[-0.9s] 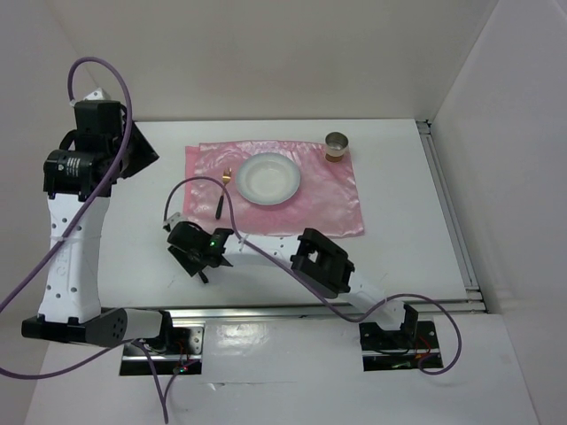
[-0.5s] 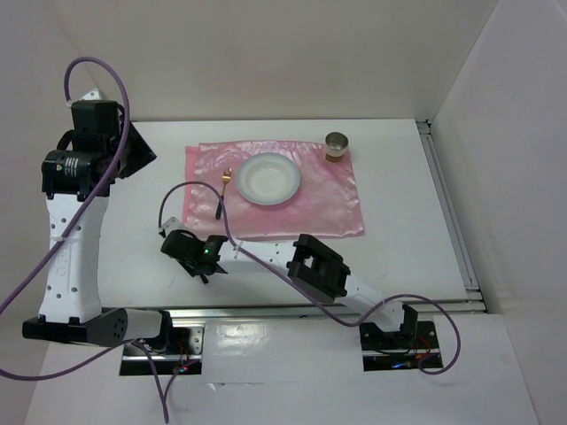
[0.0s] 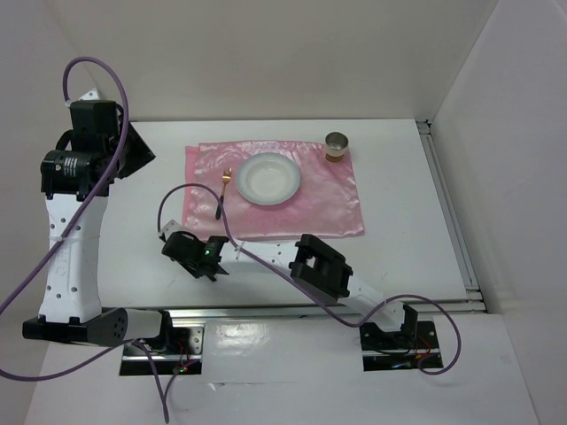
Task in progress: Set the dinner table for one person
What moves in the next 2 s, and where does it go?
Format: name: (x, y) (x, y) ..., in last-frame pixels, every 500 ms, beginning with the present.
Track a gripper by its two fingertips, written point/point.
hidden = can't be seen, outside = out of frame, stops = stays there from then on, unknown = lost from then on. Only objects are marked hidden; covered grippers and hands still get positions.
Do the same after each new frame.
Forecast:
black-handled gold utensil: (196, 262) hidden (270, 215) (330, 193) (330, 197)
robot's left gripper: (137, 160)/(150, 152) (138, 160)/(150, 152) (141, 161)/(153, 153) (150, 167)/(162, 160) (153, 172)/(165, 164)
robot's right gripper: (197, 266)/(198, 265) (200, 254)/(201, 253) (273, 214)/(274, 214) (331, 198)/(332, 198) (325, 199)/(337, 200)

